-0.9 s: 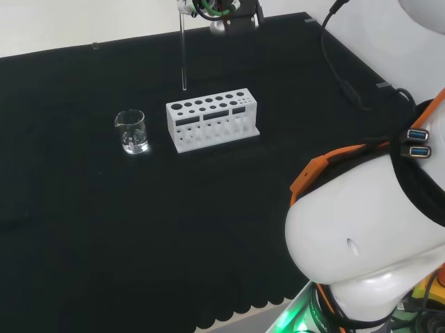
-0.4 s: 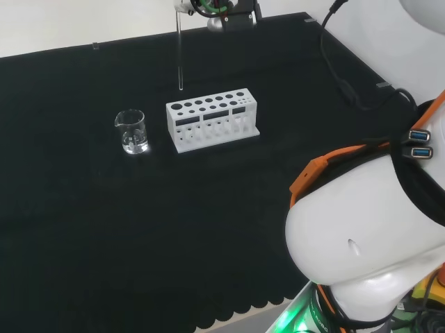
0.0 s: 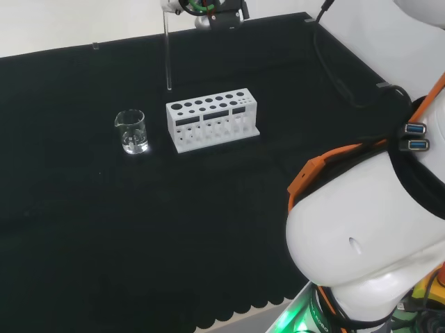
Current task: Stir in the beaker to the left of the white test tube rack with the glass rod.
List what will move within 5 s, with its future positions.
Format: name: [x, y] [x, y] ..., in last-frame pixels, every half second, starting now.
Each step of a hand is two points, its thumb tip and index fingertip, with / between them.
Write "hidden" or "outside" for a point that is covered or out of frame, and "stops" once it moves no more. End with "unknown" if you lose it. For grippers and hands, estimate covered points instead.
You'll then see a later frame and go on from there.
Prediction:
glass rod: [167, 38] [146, 40] [128, 44] [118, 53] [123, 54] [123, 60] [126, 71] [130, 81] [135, 92] [126, 93] [130, 85]
robot hand: [168, 6]/[163, 3] [146, 7]/[140, 3] [127, 11]/[121, 6] [116, 19]/[110, 13] [121, 22]/[115, 16] [122, 27]/[115, 22] [125, 39]/[118, 34] [129, 52]/[123, 46] [133, 65]/[127, 59] [124, 65]/[118, 59] [127, 56]/[121, 50]

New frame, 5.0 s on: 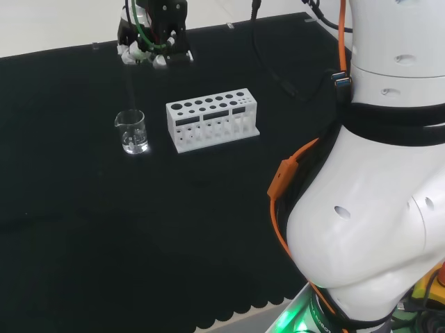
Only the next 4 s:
glass rod: [130, 85] [137, 89] [133, 89] [129, 88] [125, 88] [127, 94] [119, 96] [115, 93] [124, 88]
robot hand: [127, 56]/[121, 50] [136, 60]/[129, 53] [131, 60]/[125, 54] [127, 60]/[121, 54] [122, 60]/[116, 54] [123, 66]/[117, 60] [112, 67]/[106, 61] [109, 64]/[102, 58] [119, 59]/[113, 53]

